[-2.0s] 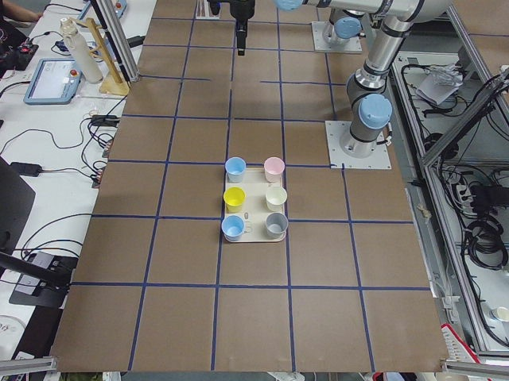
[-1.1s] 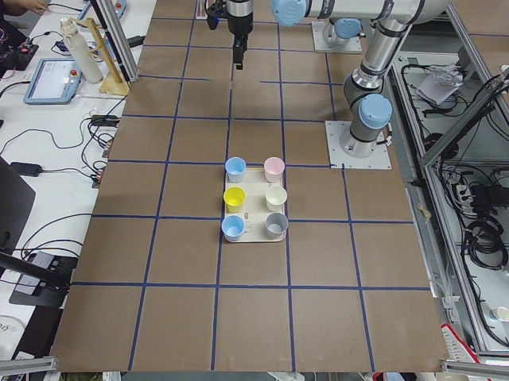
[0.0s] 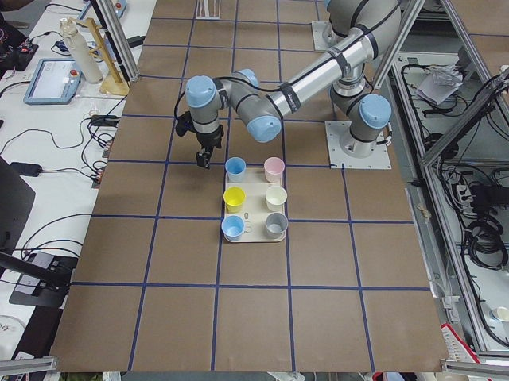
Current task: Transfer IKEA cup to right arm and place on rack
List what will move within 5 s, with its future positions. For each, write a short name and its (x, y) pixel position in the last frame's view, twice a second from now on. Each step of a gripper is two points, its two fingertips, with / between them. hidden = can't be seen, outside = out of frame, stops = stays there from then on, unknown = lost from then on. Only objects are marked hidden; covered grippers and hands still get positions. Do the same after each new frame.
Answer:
light blue cup: (235, 169) (235, 169) (235, 169) (235, 169) (235, 169) (235, 169) (235, 169) (237, 159) (239, 148) (241, 134) (254, 75)
robot's left gripper: (208, 169)/(219, 151) (214, 179)/(224, 160) (222, 182)/(230, 162) (225, 183)/(232, 163) (227, 182)/(233, 164) (230, 182)/(234, 166) (232, 182)/(235, 169) (234, 176)/(235, 174) (234, 170)/(234, 169) (239, 141)/(239, 140) (252, 83)/(252, 82)

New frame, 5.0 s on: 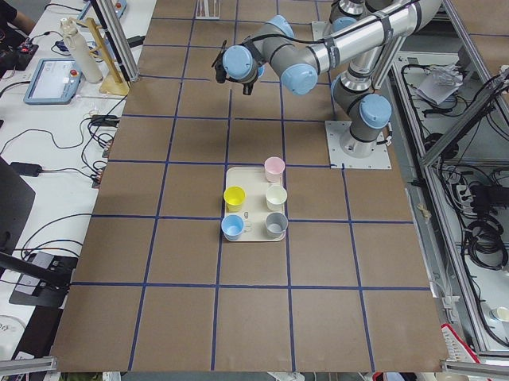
light blue cup: (254, 71) (260, 20) hidden hidden hidden hidden hidden hidden hidden hidden hidden
robot's left gripper: (253, 79)/(253, 78) (261, 32)/(261, 31) (262, 5)/(262, 4) outside outside outside outside outside outside (264, 3)/outside (264, 15)/outside

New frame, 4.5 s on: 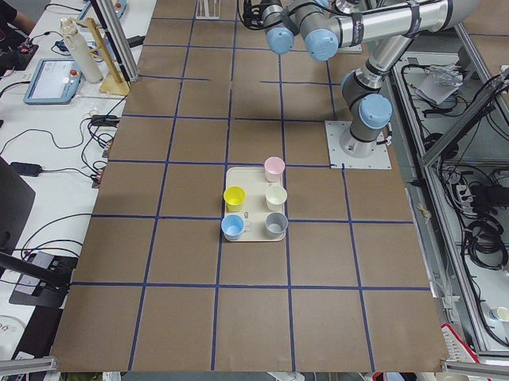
robot's left gripper: (263, 3)/outside (264, 13)/outside (258, 44)/(253, 19) (248, 72)/(246, 50) (237, 63)/(238, 46) (244, 56)/(245, 41) (239, 58)/(239, 43) (243, 54)/(242, 37) (241, 55)/(241, 39) stops

